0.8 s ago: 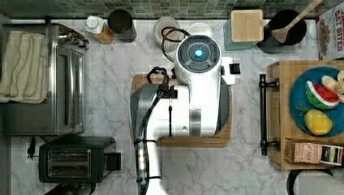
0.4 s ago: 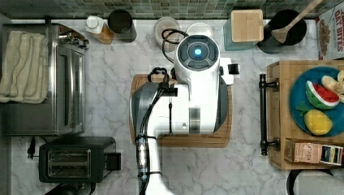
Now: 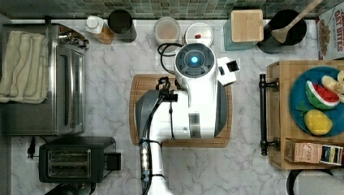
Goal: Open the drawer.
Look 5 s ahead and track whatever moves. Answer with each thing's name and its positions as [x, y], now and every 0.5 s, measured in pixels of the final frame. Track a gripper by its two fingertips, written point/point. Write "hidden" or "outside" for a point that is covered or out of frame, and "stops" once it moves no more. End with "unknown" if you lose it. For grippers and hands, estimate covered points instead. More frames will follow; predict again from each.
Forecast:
wooden drawer with black handle: [307, 114] [307, 114] [307, 114] [307, 114] [307, 114] [307, 114] [307, 114] [307, 114] [303, 114] [289, 114] [270, 114]
gripper: [213, 100]/[189, 89] [233, 95]/[207, 94] [263, 104]/[236, 102] [273, 107]/[246, 106] [272, 103]/[247, 102] [272, 112]/[248, 112] [268, 115]/[245, 114] [266, 115]/[244, 114] [262, 115]/[240, 113] [249, 116]/[227, 111] [226, 113]/[204, 109]

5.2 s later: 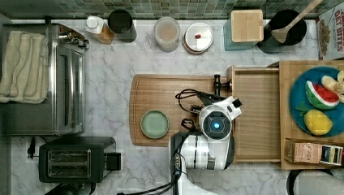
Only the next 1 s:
wooden drawer with black handle: [262, 114] [257, 114] [253, 114]
gripper: [221, 114]/[200, 109] [212, 113]/[191, 107] [210, 114]/[189, 109]

